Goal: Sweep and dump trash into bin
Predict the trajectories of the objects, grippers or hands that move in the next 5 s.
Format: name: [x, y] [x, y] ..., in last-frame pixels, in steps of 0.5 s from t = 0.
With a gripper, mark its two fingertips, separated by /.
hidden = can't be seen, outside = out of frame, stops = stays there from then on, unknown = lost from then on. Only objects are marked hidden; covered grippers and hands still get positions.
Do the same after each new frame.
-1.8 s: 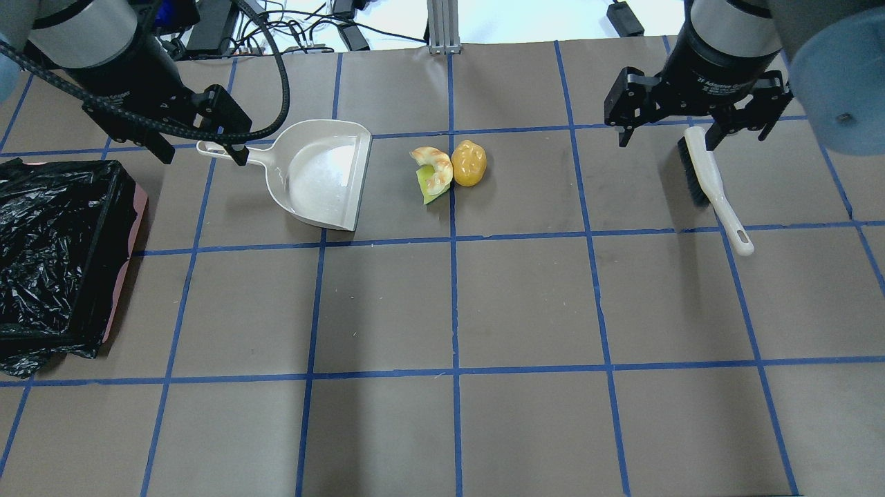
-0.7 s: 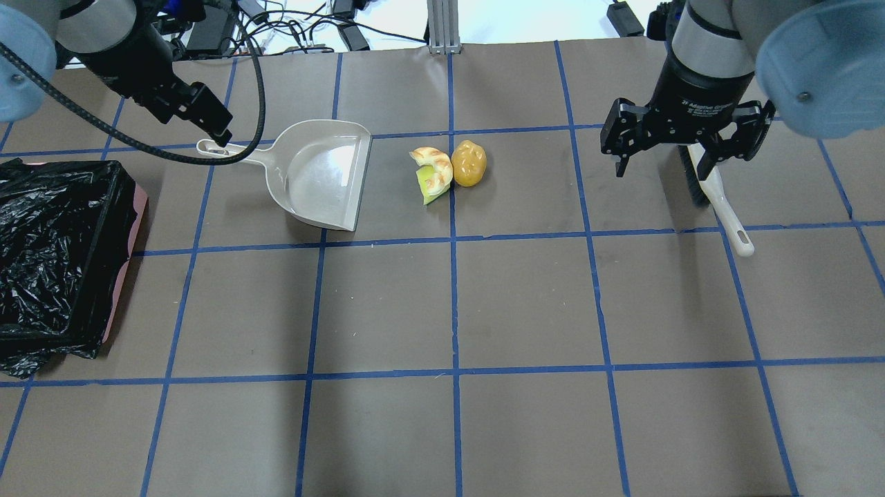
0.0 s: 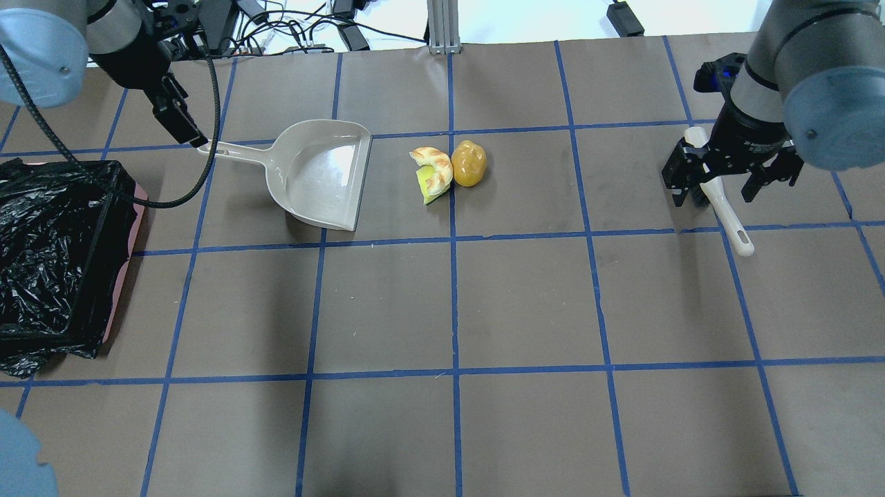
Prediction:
white brush with black bristles: [712, 185] [712, 185] [712, 185] [712, 185] [711, 183] [700, 174] [664, 163] [603, 163] [556, 168] [526, 172] [495, 177]
robot's left gripper: [184, 102]/[202, 144] [209, 97]/[202, 142] [230, 121]/[218, 161] [245, 145]/[233, 182] [250, 148]/[239, 185] [254, 149]/[243, 185] [251, 152]/[242, 187] [256, 165]/[251, 185] [261, 165]/[255, 186] [268, 169]/[264, 184] [269, 175]/[267, 179]
robot's right gripper: [678, 201]/[742, 198] [713, 216]/[771, 212] [709, 230]/[762, 225] [711, 242]/[754, 237] [724, 240]/[738, 239] [722, 229]/[737, 227] [677, 219]/[693, 216] [604, 217]/[620, 215] [556, 227]/[571, 225] [521, 236]/[536, 235] [488, 239]/[502, 239]

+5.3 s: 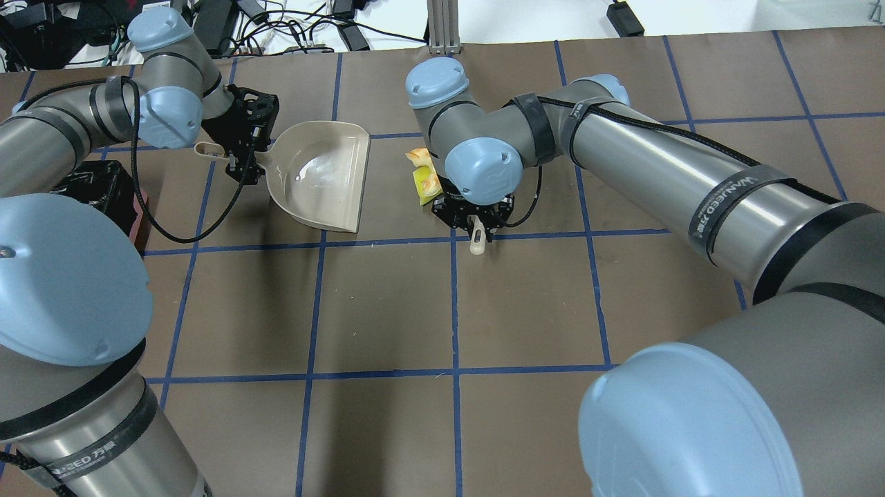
white brush with black bristles: [477, 179] [466, 179] [450, 179] [435, 181] [419, 184] [403, 184] [381, 185] [359, 186] [341, 188] [320, 194] [307, 196]
yellow-green sponge piece: [427, 185] [417, 185] [402, 186] [389, 185] [376, 184] [363, 180] [340, 174] [318, 167] [307, 166] hidden hidden
pale croissant: [429, 163] [419, 164] [404, 164] [391, 164] [378, 164] [363, 163] [336, 158] [309, 153] [302, 152] hidden hidden
robot's right gripper: [477, 238]/[491, 238] [463, 237]/[476, 238] [441, 236]/[455, 238] [426, 238]/[439, 240] [407, 243]/[420, 245] [388, 243]/[401, 246] [366, 244]/[380, 247] [343, 243]/[357, 247] [324, 245]/[338, 249] [302, 251]/[316, 256] [288, 255]/[303, 259]

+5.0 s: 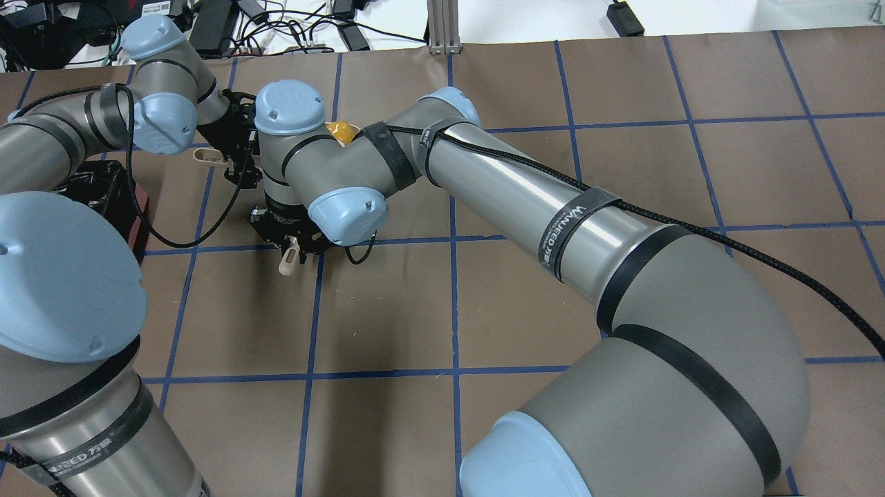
white dustpan: [307, 171] [307, 171] [307, 170] [299, 166] [266, 156] [234, 145] [193, 136] [99, 158] [22, 207] [2, 257] [1, 277]
white brush with black bristles: [307, 196] [310, 201] [359, 194] [466, 170] [554, 167] [643, 163] [718, 161] [717, 169] [715, 174] stops
orange-brown potato: [339, 142] [339, 142] hidden [336, 139] [302, 125] [268, 111] [226, 99] [131, 120] [37, 167] hidden hidden
yellow-green sponge piece: hidden hidden hidden [308, 164] [277, 154] [245, 145] [205, 137] [108, 161] hidden hidden hidden
pale croissant: hidden hidden hidden [297, 144] [263, 135] [228, 125] [186, 118] [84, 140] hidden hidden hidden
robot's left gripper: [269, 179]/[268, 182] [269, 179]/[268, 183] [271, 178]/[270, 181] [272, 171]/[271, 175] [267, 169]/[266, 173] [233, 164]/[233, 168] [161, 159]/[161, 163] [59, 182]/[59, 186] outside outside outside
robot's right gripper: [289, 255]/[303, 259] [293, 264]/[308, 268] [339, 261]/[354, 265] [461, 232]/[477, 235] [581, 225]/[597, 225] [688, 211]/[704, 210] [731, 214]/[746, 213] [733, 220]/[748, 219] [731, 228]/[746, 226] [726, 227]/[748, 225] [718, 227]/[757, 223]

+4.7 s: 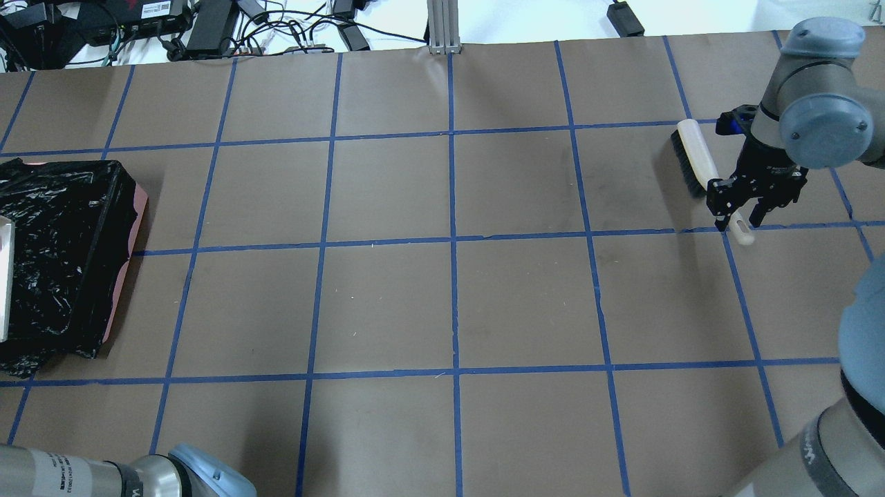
white dustpan: [1, 277] [1, 277] [1, 276] [1, 277] hidden hidden [1, 261] [6, 243] [91, 175] [177, 169] [263, 169]
yellow-green sponge piece: hidden hidden hidden hidden [4, 293] [29, 303] [55, 315] [55, 315] [55, 315] hidden hidden
pale croissant: hidden hidden hidden hidden [1, 266] [29, 279] [59, 293] [59, 293] [59, 293] hidden hidden
robot's left gripper: outside outside outside outside outside outside outside outside [40, 167]/[37, 172] [174, 143]/[172, 147] [251, 156]/[250, 160]
robot's right gripper: [720, 227]/[753, 224] [717, 225]/[759, 221] [729, 196]/[782, 191] [754, 150]/[823, 146] [642, 123]/[719, 124] [591, 119]/[670, 122] [597, 148]/[676, 147] stops

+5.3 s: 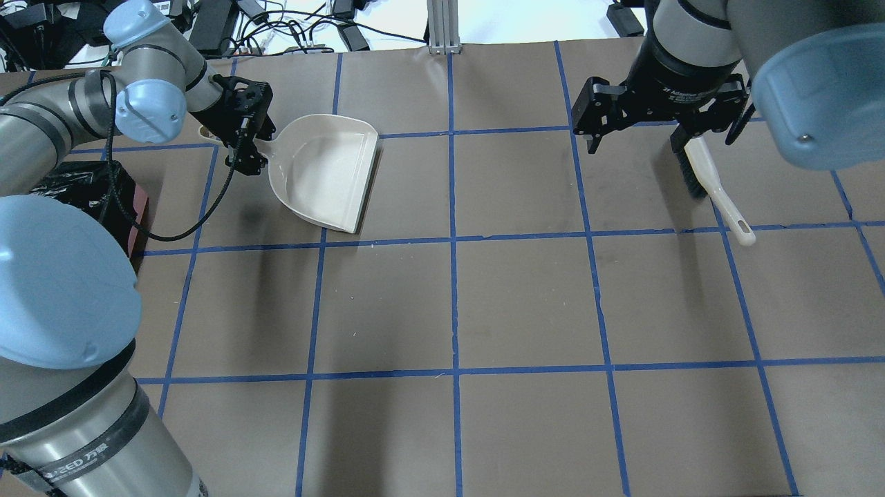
robot's left gripper: [275, 163]/[274, 167] [284, 168]/[283, 172] [277, 166]/[276, 170] [273, 168]/[272, 172] [271, 170]/[270, 174] [269, 171]/[267, 178] [267, 153]/[260, 180] [241, 124]/[236, 152] [214, 104]/[226, 129] [182, 105]/[223, 126] [180, 139]/[239, 149]

